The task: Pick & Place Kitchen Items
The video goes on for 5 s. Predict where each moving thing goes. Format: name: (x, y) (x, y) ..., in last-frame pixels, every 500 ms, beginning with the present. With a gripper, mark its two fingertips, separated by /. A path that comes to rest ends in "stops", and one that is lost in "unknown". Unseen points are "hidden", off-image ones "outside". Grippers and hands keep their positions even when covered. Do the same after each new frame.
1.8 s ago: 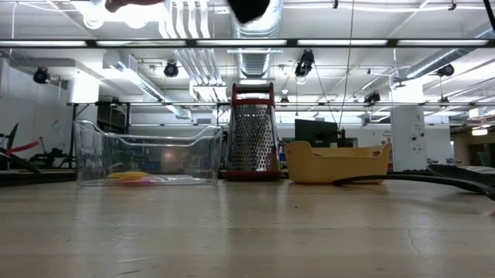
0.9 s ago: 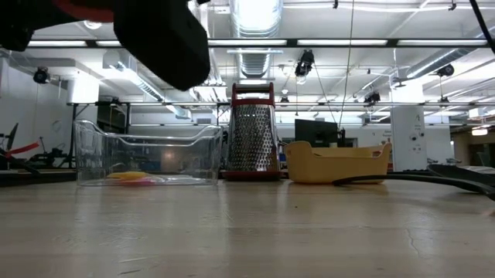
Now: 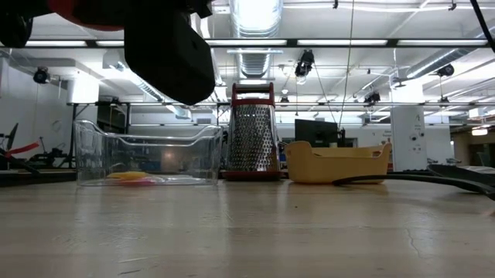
red spoon with metal shaft: (89, 6) (84, 42) hidden hidden (17, 8) (18, 29) (27, 75) (29, 86) stops
robot's right gripper: (74, 1)/outside (90, 12)/outside (128, 49)/(132, 20) (156, 75)/(156, 53) (157, 77)/(158, 60) (158, 80)/(158, 61) (158, 84)/(159, 60) (165, 82)/(166, 61) (174, 94)/(175, 90) (276, 80)/(274, 80) (341, 56)/(339, 60)

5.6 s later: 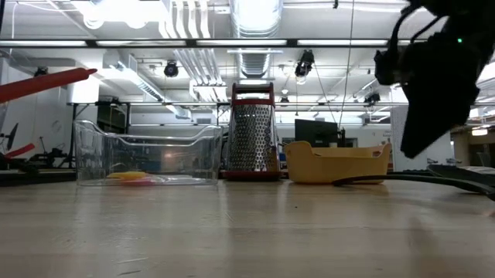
black slotted spoon: (437, 182) (440, 182) (419, 178) (408, 175) (410, 175) (410, 175) (411, 172) (413, 170) (381, 108) (381, 30) (352, 15)
robot's right gripper: (404, 150)/(408, 154) (407, 185)/(414, 183) (396, 182)/(398, 180) (386, 175)/(386, 175) (390, 179)/(390, 179) (396, 186)/(396, 185) (393, 186)/(394, 186) (400, 193)/(400, 193) (334, 127)/(334, 127) (289, 14)/(289, 15) outside

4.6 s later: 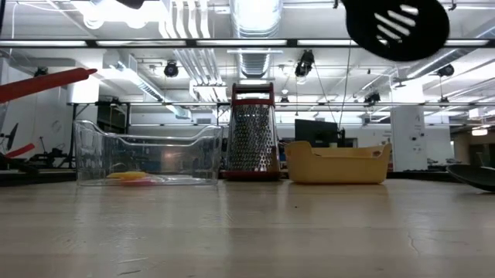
black slotted spoon: (383, 14) (344, 15) (316, 19) (306, 20) (303, 24) (297, 30) hidden hidden hidden hidden hidden
robot's right gripper: outside outside outside outside outside outside outside outside outside/(238, 3) stops

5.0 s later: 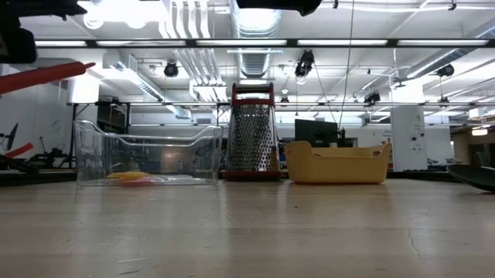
black slotted spoon: hidden (43, 74) (40, 90) stops
robot's right gripper: outside/(239, 6) (238, 4)/(242, 13) (239, 7)/(242, 15) (245, 21)/(248, 28) (284, 77)/(284, 80) (370, 98)/(369, 110) outside outside outside outside outside

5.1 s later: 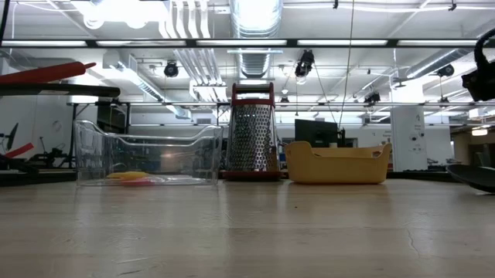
black solid spoon: (480, 178) (468, 173) (456, 168) (435, 114) (414, 53) (357, 40) (318, 50) (306, 48) (302, 46) (250, 37) (176, 25)
robot's right gripper: outside outside outside (469, 144)/(469, 144) (345, 8)/(346, 9) outside outside outside outside outside outside

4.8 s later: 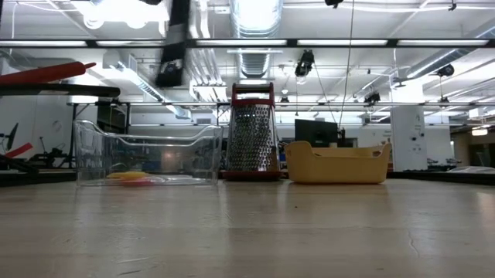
black solid spoon: (176, 25) hidden hidden (32, 25) (27, 87) (27, 100) stops
robot's right gripper: outside outside outside outside outside outside (266, 9)/(266, 12) (349, 121)/(350, 123) outside outside outside

